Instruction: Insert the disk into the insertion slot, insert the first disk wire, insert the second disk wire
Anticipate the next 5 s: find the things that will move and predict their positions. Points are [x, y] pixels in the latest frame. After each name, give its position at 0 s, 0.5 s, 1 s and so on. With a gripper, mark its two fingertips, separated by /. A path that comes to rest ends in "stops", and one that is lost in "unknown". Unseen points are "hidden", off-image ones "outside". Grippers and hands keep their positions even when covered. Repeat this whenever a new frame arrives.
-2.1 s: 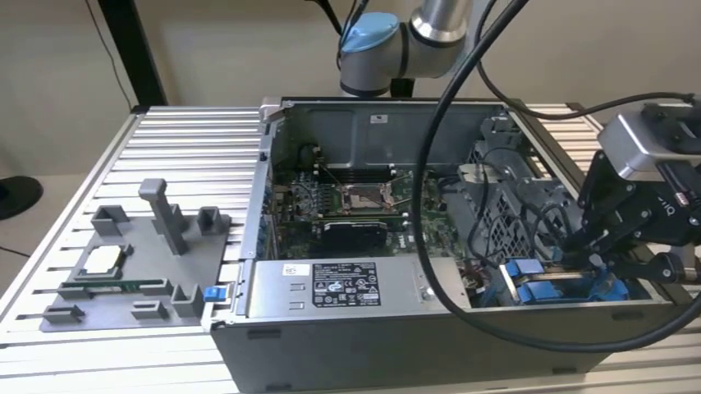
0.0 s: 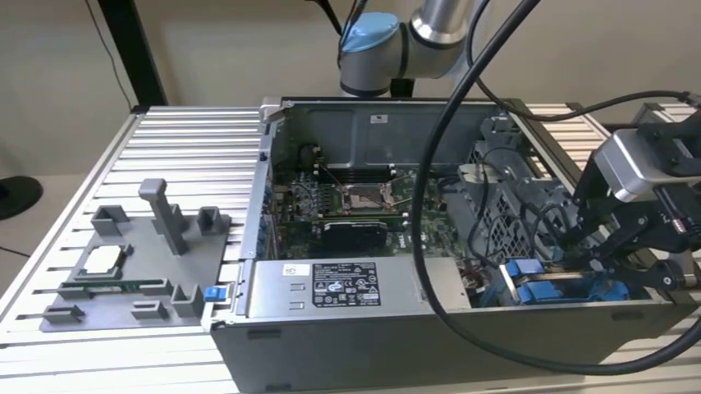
gripper: [564, 206]/[601, 284] [563, 206]/[599, 283] [563, 204]/[599, 281] [563, 203]/[598, 279] [567, 220]/[587, 264] [573, 243]/[573, 243] [567, 207]/[604, 285] [567, 208]/[604, 287] [563, 204]/[597, 282] [561, 202]/[593, 280] [567, 237]/[567, 237]

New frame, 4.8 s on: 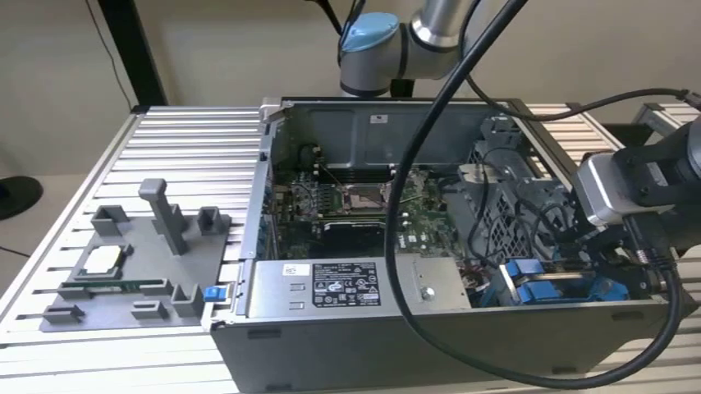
gripper: [563, 217]/[581, 261] [567, 235]/[567, 235] [567, 234]/[567, 234] [567, 235]/[567, 235] [569, 239]/[569, 239] [571, 246]/[571, 246] [575, 254]/[575, 254] [574, 256]/[574, 256] [573, 254]/[573, 254] stops

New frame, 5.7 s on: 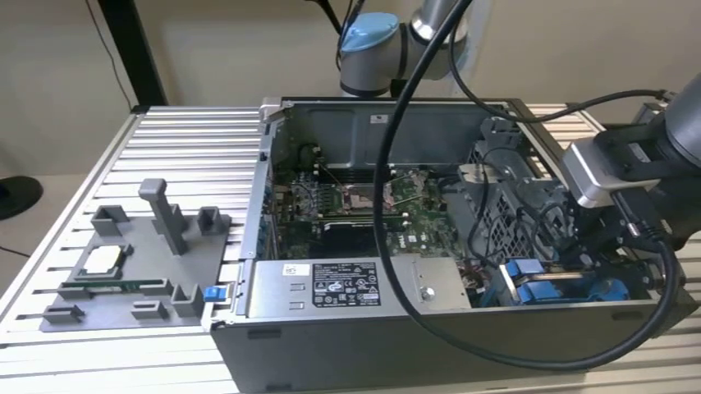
gripper: [570, 250]/[570, 250] [568, 248]/[568, 248] [564, 242]/[564, 242] [563, 241]/[563, 241] [565, 241]/[565, 241] [566, 241]/[566, 241] [566, 241]/[566, 241] [567, 241]/[567, 241] [567, 241]/[567, 241] [570, 237]/[570, 237] [572, 234]/[572, 234]

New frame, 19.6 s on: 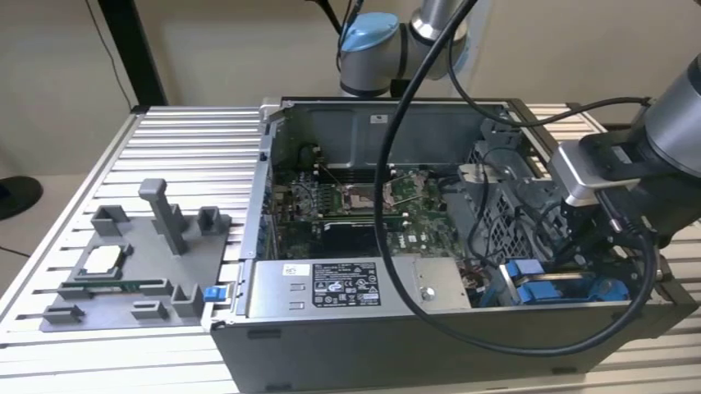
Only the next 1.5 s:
gripper: [566, 252]/[566, 252] [565, 253]/[565, 253] [563, 256]/[563, 256] [551, 218]/[588, 290]

